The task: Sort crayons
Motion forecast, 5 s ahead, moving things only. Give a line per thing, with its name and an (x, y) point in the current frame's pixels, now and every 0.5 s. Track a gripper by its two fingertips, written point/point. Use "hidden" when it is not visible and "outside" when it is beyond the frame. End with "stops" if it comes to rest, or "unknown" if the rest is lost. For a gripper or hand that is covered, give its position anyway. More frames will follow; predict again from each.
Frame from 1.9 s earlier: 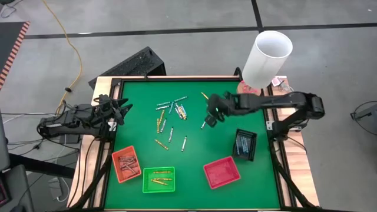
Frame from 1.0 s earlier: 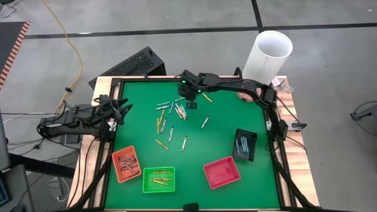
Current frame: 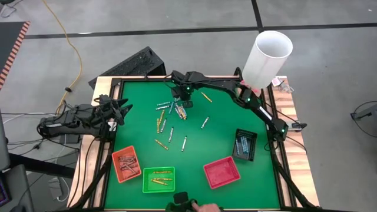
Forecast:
blue crayon: (181, 99) (181, 99) (182, 98) (182, 98) (183, 95) (187, 94) (194, 104) hidden hidden hidden hidden
robot's right gripper: (182, 99)/(181, 96) (184, 99)/(183, 97) (186, 100)/(186, 99) (186, 99)/(186, 99) (185, 95)/(185, 95) (190, 90)/(190, 90) (200, 103)/(200, 103) (214, 119)/(214, 119) (237, 129)/(237, 129) (246, 144)/(246, 144) (247, 147)/(247, 147)

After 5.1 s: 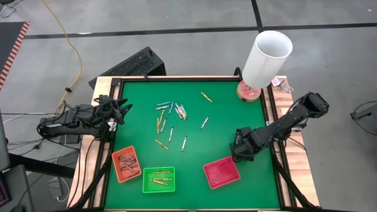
robot's right gripper: (246, 147)/(246, 147) (243, 147)/(244, 147) (242, 147)/(244, 146) (236, 134)/(239, 133) (207, 107)/(209, 106) (190, 104)/(192, 102) (182, 106)/(184, 105) (183, 108)/(185, 106) (184, 110)/(185, 109) (191, 115)/(192, 113) (193, 116)/(193, 116)

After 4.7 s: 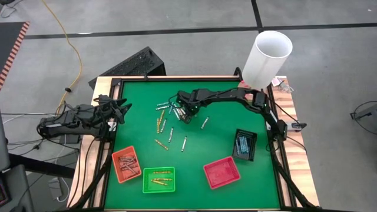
robot's right gripper: (192, 116)/(193, 114) (192, 115)/(192, 115) (197, 109)/(197, 109) (216, 115)/(216, 115) (239, 131)/(239, 131) (246, 141)/(246, 141) (243, 143)/(243, 143) (241, 144)/(241, 144) (240, 144)/(241, 144) (241, 143)/(243, 142) (228, 136)/(230, 135)

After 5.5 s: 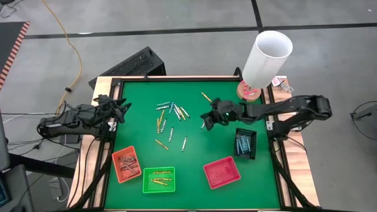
robot's right gripper: (200, 118)/(201, 116) (179, 106)/(180, 104) (160, 96)/(160, 94) (161, 96)/(162, 94) (163, 104)/(164, 102) (162, 105)/(163, 102) (161, 108)/(161, 105) (164, 109)/(164, 106) (168, 109)/(168, 107) (169, 108)/(169, 108) (169, 101)/(169, 101)

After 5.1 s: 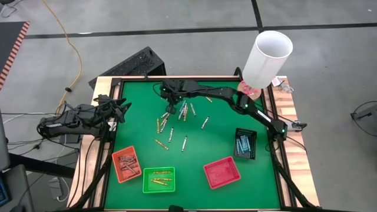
blue crayon: (167, 99) hidden hidden hidden hidden hidden hidden hidden hidden (244, 143) (244, 143)
white crayon: (193, 110) (202, 107) (206, 106) stops
yellow crayon: (186, 114) (189, 114) (192, 115) stops
robot's right gripper: (170, 100)/(170, 100) (186, 100)/(187, 100) (199, 114)/(199, 114) (231, 129)/(231, 129) (250, 142)/(250, 142) (246, 145)/(246, 145) (245, 146)/(245, 145) (244, 146)/(246, 145) (241, 141)/(244, 140) (217, 124)/(219, 123) (196, 110)/(198, 109)

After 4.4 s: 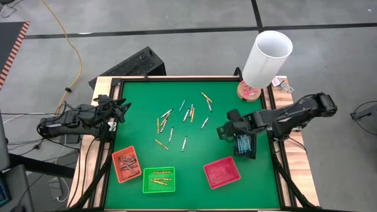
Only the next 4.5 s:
robot's right gripper: (223, 128)/(225, 128) (199, 111)/(200, 110) (186, 106)/(186, 104) (179, 103)/(179, 100) (181, 108)/(180, 106) (182, 107)/(181, 105) (181, 106)/(180, 105) (183, 109)/(181, 107) (182, 109)/(182, 109) (184, 110)/(184, 110)

